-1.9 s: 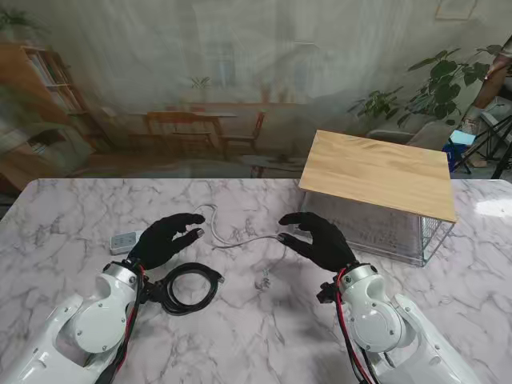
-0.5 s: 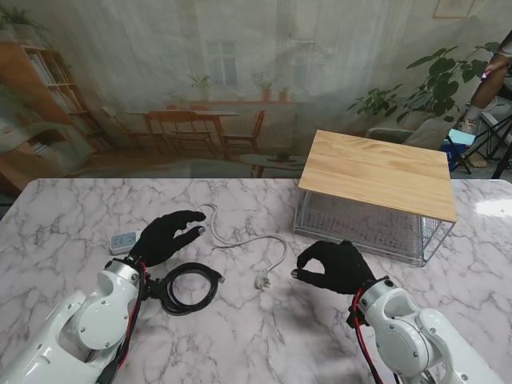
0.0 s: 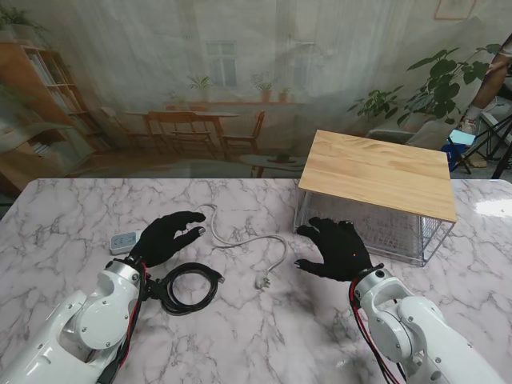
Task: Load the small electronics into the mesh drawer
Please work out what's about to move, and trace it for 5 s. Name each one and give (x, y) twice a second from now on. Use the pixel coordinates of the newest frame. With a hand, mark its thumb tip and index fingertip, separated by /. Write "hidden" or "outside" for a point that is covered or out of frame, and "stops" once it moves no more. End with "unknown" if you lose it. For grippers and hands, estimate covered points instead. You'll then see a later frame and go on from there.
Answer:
white wire mesh drawer: (369, 216) (369, 216) (369, 216) (369, 216) (369, 217) (368, 221) (368, 227) (367, 233) (366, 239) (366, 243) (366, 245)
right robot hand: (296, 263)/(298, 230) (303, 253)/(310, 217) (315, 243)/(323, 209) (320, 234)/(328, 209) (331, 235)/(329, 217) (336, 243)/(328, 227) (335, 254)/(326, 238) (334, 265)/(322, 249) (333, 276)/(319, 259) (332, 283)/(318, 264) (317, 276)/(311, 251)

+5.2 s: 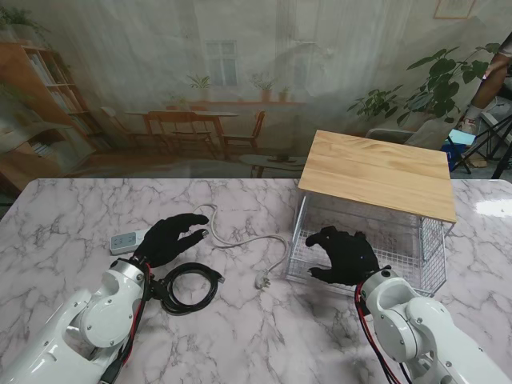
white power strip with cord: (132, 242) (132, 242) (132, 242) (132, 242) (132, 242) (132, 242) (132, 242) (132, 241) (133, 240) (137, 231) (157, 199)
left robot hand: (206, 232)/(208, 220) (206, 231)/(207, 219) (192, 228)/(192, 216) (152, 218)/(150, 206) (138, 234)/(129, 205) (132, 242)/(129, 216) (130, 253)/(129, 224) (127, 256)/(125, 230) (127, 255)/(125, 230) (131, 246)/(128, 220) (148, 213)/(151, 185)
right robot hand: (310, 271)/(307, 243) (310, 233)/(314, 202) (309, 240)/(314, 213) (308, 244)/(312, 218) (308, 243)/(312, 218) (307, 242)/(311, 218) (306, 243)/(311, 219) (305, 243)/(310, 219) (305, 243)/(310, 219) (303, 242)/(307, 217) (286, 234)/(287, 202)

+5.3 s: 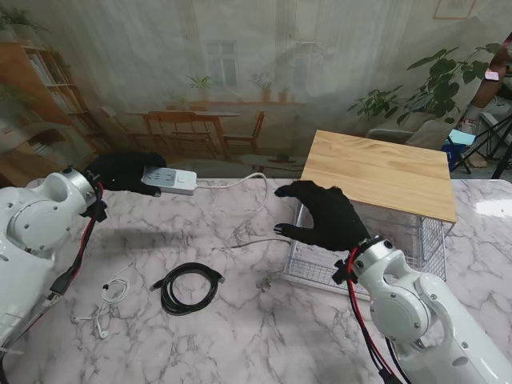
white power strip with cord: (170, 180) (217, 187) (240, 191) (241, 191) (240, 191) (243, 187) (244, 178) (242, 166) (240, 163) (237, 162) (234, 162)
left robot hand: (158, 193)/(165, 164) (204, 199)/(214, 171) (228, 203)/(239, 174) (229, 204)/(241, 175) (229, 204)/(242, 174) (233, 201)/(248, 170) (224, 187)/(234, 141) (212, 222)/(231, 195) (251, 249)/(270, 217) (260, 247)/(270, 237) (263, 248)/(267, 242)
right robot hand: (275, 229)/(276, 193) (256, 219)/(263, 172) (247, 212)/(258, 164) (236, 216)/(249, 180) (234, 214)/(245, 178) (238, 210)/(251, 174) (238, 202)/(255, 166) (237, 190)/(254, 156) (234, 187)/(252, 153) (231, 186)/(249, 151) (227, 186)/(246, 151)

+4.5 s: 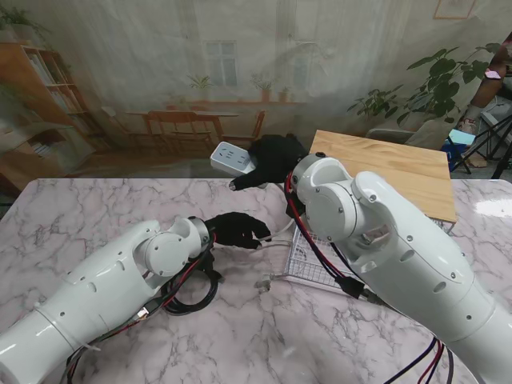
white power strip with cord: (237, 162) (234, 162) (244, 163) (247, 176) (246, 191) (246, 193) (246, 191) (241, 194) (236, 198) (228, 206) (215, 223)
coiled black cable: (189, 288) (189, 288) (189, 288) (189, 288) (187, 282) (188, 274) stops
left robot hand: (260, 246)/(270, 238) (263, 248)/(267, 242) (245, 243)/(250, 236) (215, 223)/(221, 216) (201, 196)/(206, 190) (188, 173)/(194, 168) (190, 157)/(196, 152) (191, 149)/(197, 144) (193, 140)/(198, 135) (195, 137)/(200, 131) (204, 145)/(209, 138)
right robot hand: (230, 186)/(249, 151) (227, 186)/(246, 151) (238, 186)/(256, 152) (242, 198)/(257, 163) (242, 213)/(256, 178) (241, 215)/(255, 180) (240, 213)/(256, 178) (236, 216)/(252, 181) (232, 220)/(246, 186) (225, 229)/(238, 193) (212, 248)/(226, 208)

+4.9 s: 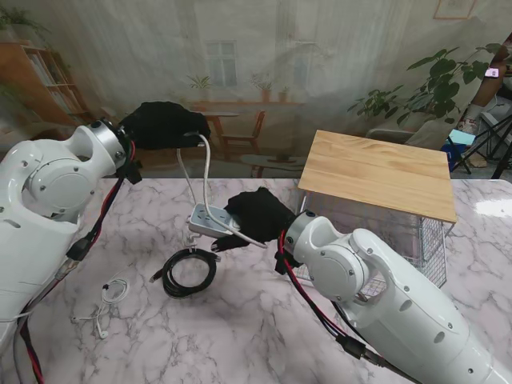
white power strip with cord: (215, 222) (211, 227) (208, 231) (206, 233) (206, 224) (211, 211) (228, 187) (244, 172) (255, 164) (266, 158) (257, 166)
left robot hand: (202, 144)/(208, 138) (211, 147)/(216, 141) (219, 150)/(224, 145) (228, 155)/(233, 149) (238, 174)/(243, 168) (246, 193)/(252, 187) (243, 211)/(250, 203) (240, 226)/(249, 216) (238, 240)/(248, 230) (237, 254)/(246, 245) (238, 246)/(246, 237)
right robot hand: (213, 247)/(226, 207) (209, 252)/(223, 211) (205, 256)/(219, 215) (203, 258)/(217, 217) (203, 252)/(219, 209) (204, 240)/(224, 197) (218, 216)/(241, 176) (231, 198)/(256, 162) (242, 187)/(269, 155) (252, 178)/(279, 150) (245, 187)/(272, 157)

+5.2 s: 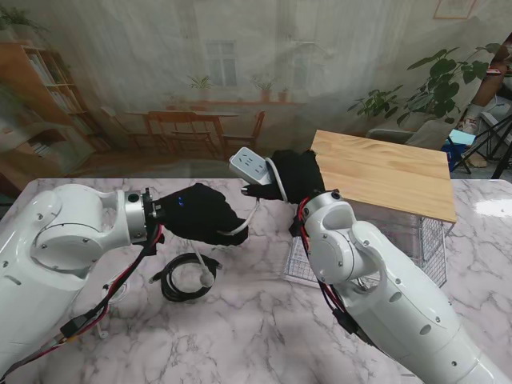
white power strip with cord: (254, 170) (250, 182) (239, 200) (230, 212) (226, 217) (228, 211) (235, 202) (240, 195) (244, 187) (246, 184) (247, 182)
left robot hand: (238, 242)/(246, 234) (240, 222)/(249, 213) (250, 192)/(259, 183) (253, 181)/(261, 173) (251, 184)/(259, 176) (248, 198)/(257, 190) (246, 209)/(255, 200) (247, 218)/(257, 207) (250, 230)/(261, 216) (245, 229)/(264, 213) (245, 241)/(266, 228)
right robot hand: (242, 190)/(269, 160) (237, 203)/(263, 169) (233, 218)/(253, 185) (225, 234)/(245, 197) (220, 241)/(241, 202) (221, 237)/(243, 198) (224, 228)/(248, 190) (228, 220)/(253, 184) (232, 211)/(259, 177) (233, 209)/(261, 175) (234, 207)/(261, 173)

